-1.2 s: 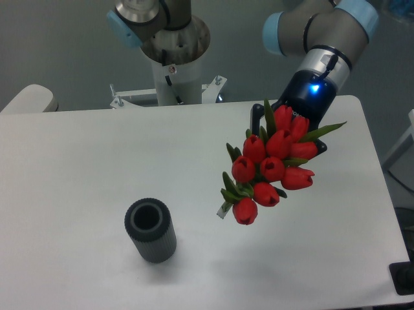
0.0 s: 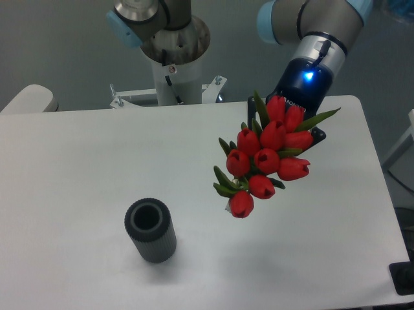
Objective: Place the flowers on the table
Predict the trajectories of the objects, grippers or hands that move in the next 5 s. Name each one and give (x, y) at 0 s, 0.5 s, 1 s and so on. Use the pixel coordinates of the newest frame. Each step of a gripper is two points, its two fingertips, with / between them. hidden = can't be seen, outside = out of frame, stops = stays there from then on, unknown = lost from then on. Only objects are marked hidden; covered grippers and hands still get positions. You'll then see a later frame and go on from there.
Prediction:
red tulip bouquet: (267, 154) (271, 156) (276, 159) (283, 163) (293, 171) (283, 183) (270, 189) (256, 195) (249, 198) stops
gripper: (265, 173)/(248, 164) (279, 169)/(262, 164) (286, 160)/(270, 157) (301, 154)/(287, 153) (311, 156)/(298, 154) (296, 175)/(284, 172) (281, 192)/(270, 189) (296, 197)/(263, 186) (325, 202)/(287, 191) (341, 207)/(302, 190) (295, 224)/(253, 204)

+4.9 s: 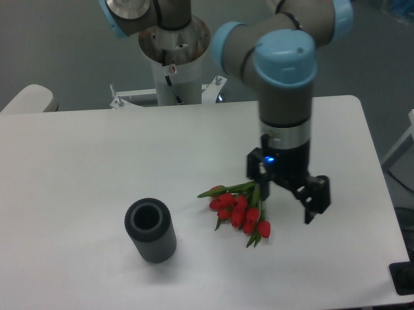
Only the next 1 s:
gripper: (303, 220)/(264, 198) (256, 233)/(214, 214) (252, 232)/(210, 213)

